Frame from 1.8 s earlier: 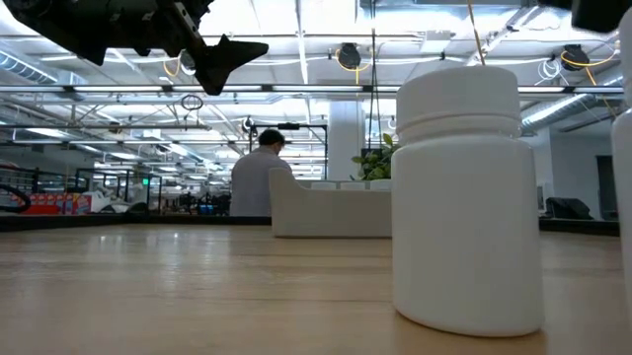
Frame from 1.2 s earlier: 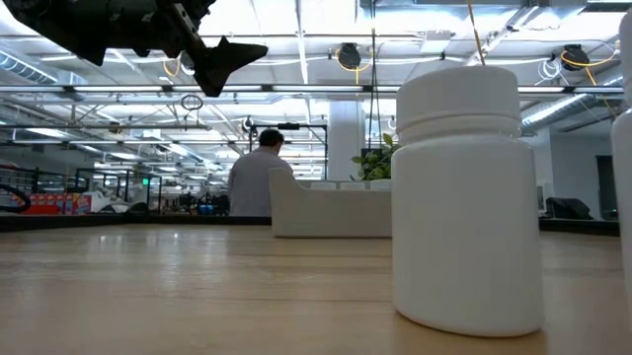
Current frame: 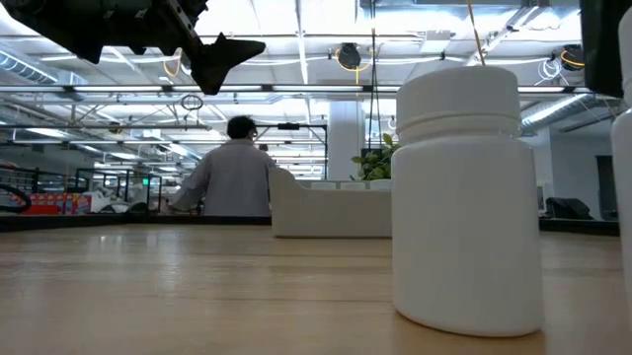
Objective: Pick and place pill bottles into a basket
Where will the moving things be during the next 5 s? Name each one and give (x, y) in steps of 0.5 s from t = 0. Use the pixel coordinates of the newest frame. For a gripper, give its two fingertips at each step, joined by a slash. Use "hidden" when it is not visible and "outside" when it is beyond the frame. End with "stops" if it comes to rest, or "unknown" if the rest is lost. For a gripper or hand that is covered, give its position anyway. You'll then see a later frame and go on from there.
white pill bottle: (630, 182) (630, 170) (630, 158) (561, 128) (445, 88) (353, 68) (357, 134) hidden hidden hidden hidden
white pill bottle: (466, 202) (466, 202) (466, 202) (459, 202) (448, 202) (438, 202) stops
robot's left gripper: (265, 47)/outside (265, 47)/outside (265, 47)/outside (265, 47)/outside (265, 46)/outside (261, 53)/outside (257, 66)/(228, 4) (258, 66)/(230, 5) (257, 70)/(229, 10) stops
robot's right gripper: outside/(624, 63) outside outside outside outside (355, 58)/(355, 63) (360, 119)/(361, 125) (360, 134)/(361, 141) (371, 162)/(373, 168) (372, 187)/(373, 192) (372, 187)/(373, 192)

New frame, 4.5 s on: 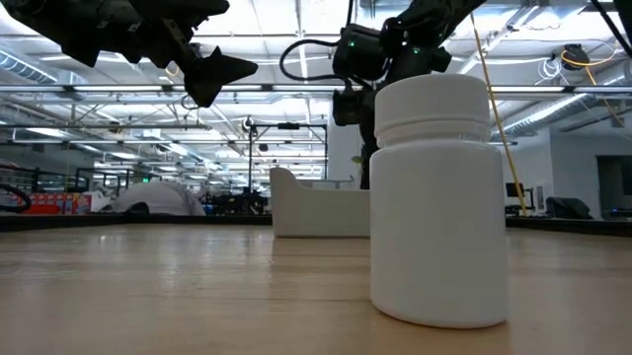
robot's left gripper: (257, 69)/(229, 10) (257, 69)/(228, 11) (257, 71)/(228, 12) (258, 72)/(231, 14) (272, 41)/outside (319, 34)/outside (401, 76)/(411, 21) (418, 62)/outside (429, 97)/(452, 21) (430, 136)/(455, 83) (435, 174)/(456, 155)
robot's right gripper: (372, 187)/(373, 192) (372, 187)/(373, 192) (370, 183)/(370, 189) (367, 133)/(366, 143) outside/(339, 7) outside outside outside outside stops

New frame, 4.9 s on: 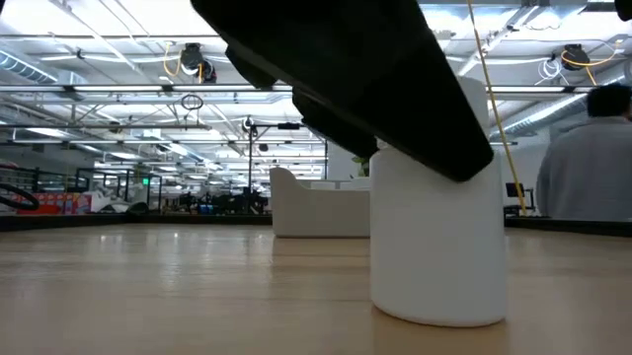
white pill bottle: (437, 201) (417, 164) (396, 127) (375, 110) (354, 122) (332, 135) (321, 151) (318, 174) (317, 192) hidden hidden
robot's left gripper: (432, 176)/(457, 156) (446, 169)/(464, 152) (433, 163)/(448, 150) (364, 73)/(369, 61) (338, 69)/(345, 63) (328, 129)/(336, 125) (323, 158)/(332, 154) (322, 167)/(331, 163) (317, 195)/(326, 193) (322, 194)/(331, 191) (324, 184)/(333, 181)

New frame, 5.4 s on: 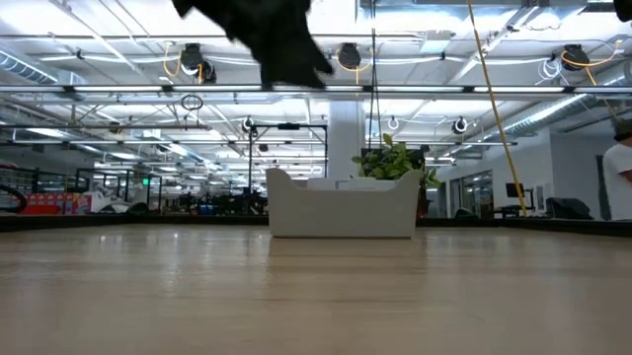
robot's left gripper: (327, 97)/(334, 83) outside (179, 25)/outside (147, 81)/(113, 54) (131, 90)/(89, 72) (145, 82)/(121, 66) (141, 76)/(116, 61) (146, 88)/(125, 70) stops
robot's right gripper: outside outside outside (482, 51)/(468, 71) (501, 42)/(478, 64) (500, 57)/(478, 76) (505, 70)/(485, 88) (500, 82)/(482, 99) stops

